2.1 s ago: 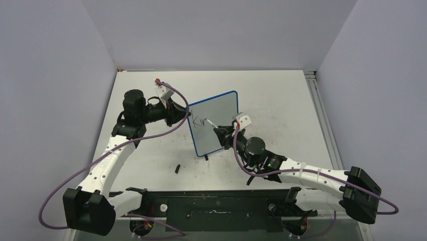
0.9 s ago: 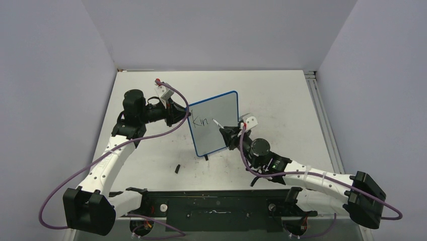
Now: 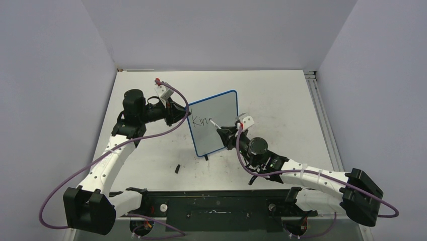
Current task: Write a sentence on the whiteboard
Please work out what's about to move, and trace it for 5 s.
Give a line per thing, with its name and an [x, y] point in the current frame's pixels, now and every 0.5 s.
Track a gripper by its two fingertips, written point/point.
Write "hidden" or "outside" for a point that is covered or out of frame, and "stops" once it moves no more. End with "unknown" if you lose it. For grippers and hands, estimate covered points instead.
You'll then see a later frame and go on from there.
white marker pen: [218, 127] [219, 129] [220, 125] [220, 118] [220, 121] [221, 127] [223, 130] [225, 130] [225, 128] [223, 126] [223, 124]
robot's right gripper: [219, 128]/[221, 127] [220, 131]/[223, 129] [220, 127]/[223, 126] [221, 120]/[224, 118] [221, 124]/[224, 122] [221, 128]/[224, 127] [224, 132]/[226, 130] [225, 131]/[228, 130] [225, 130]/[228, 129] [224, 127]/[226, 125] [224, 126]/[226, 124]

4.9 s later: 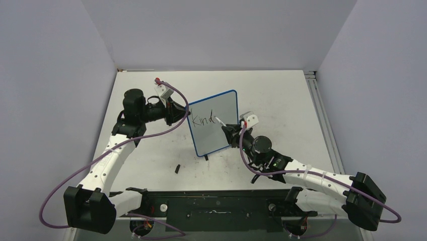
white marker pen: [223, 124] [225, 128] [224, 126] [224, 123] [227, 121] [228, 125] [230, 127] [229, 126] [229, 124] [233, 121] [231, 120]
robot's right gripper: [224, 126]/[226, 124] [225, 129]/[227, 128] [224, 128]/[227, 126] [224, 125]/[227, 124] [228, 122]/[230, 120] [228, 129]/[230, 127] [231, 128]/[233, 127] [229, 128]/[232, 126] [229, 126]/[232, 125] [233, 123]/[236, 122] [231, 122]/[234, 120]

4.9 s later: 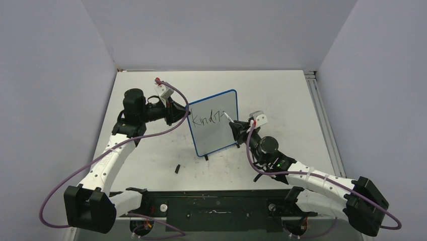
white marker pen: [231, 120] [230, 122] [233, 124] [236, 123] [237, 121] [236, 119] [235, 121] [236, 125] [233, 128] [238, 124] [240, 120]
robot's right gripper: [231, 122]/[234, 120] [230, 124]/[233, 123] [232, 127]/[235, 126] [236, 125]/[239, 124] [237, 123]/[240, 122] [236, 121]/[239, 120] [235, 124]/[237, 123] [237, 126]/[240, 125] [234, 130]/[236, 129] [239, 126]/[242, 125] [240, 121]/[243, 120]

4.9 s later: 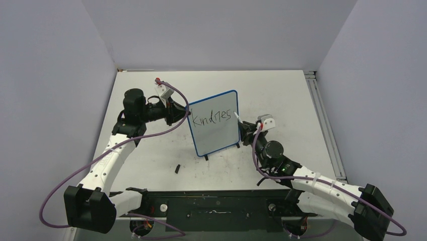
white marker pen: [240, 120] [240, 119] [238, 121] [240, 125] [240, 127] [241, 127] [229, 139] [214, 145] [207, 145] stops
robot's right gripper: [240, 122]/[243, 121] [240, 120]/[243, 119] [238, 123]/[240, 121] [239, 125]/[242, 124] [240, 127]/[243, 126] [237, 131]/[240, 130] [229, 139]/[231, 138] [213, 147]/[215, 145] [205, 147]/[207, 145] stops

